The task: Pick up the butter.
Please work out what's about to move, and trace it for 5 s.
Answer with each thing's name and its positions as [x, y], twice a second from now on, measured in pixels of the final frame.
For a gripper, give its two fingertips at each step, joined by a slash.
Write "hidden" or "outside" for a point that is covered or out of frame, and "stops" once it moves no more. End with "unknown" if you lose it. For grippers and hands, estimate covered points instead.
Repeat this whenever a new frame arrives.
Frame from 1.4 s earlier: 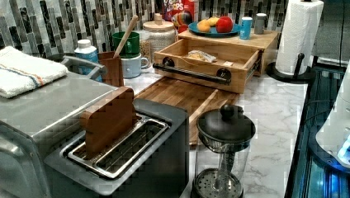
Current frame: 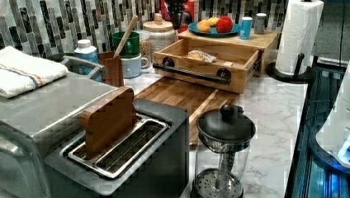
black robot gripper: [176, 30]/[178, 24] [193, 34]/[195, 30] [211, 36]/[213, 38] [205, 38]/[227, 37] [208, 35]/[231, 36] [209, 41]/[234, 43] [211, 53]/[236, 56] [214, 62]/[236, 66] [221, 65]/[231, 67] [226, 66]/[232, 67] [226, 66]/[236, 67]

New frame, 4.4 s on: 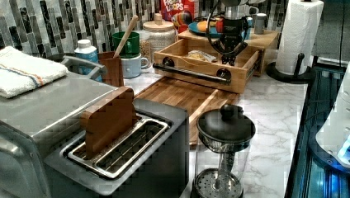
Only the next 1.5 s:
small white and blue butter pack: hidden [229, 67] [221, 57] [216, 40]
black robot gripper: [225, 66]/[231, 67] [226, 66]/[235, 67] [218, 54]/[229, 56] [210, 37]/[221, 40]

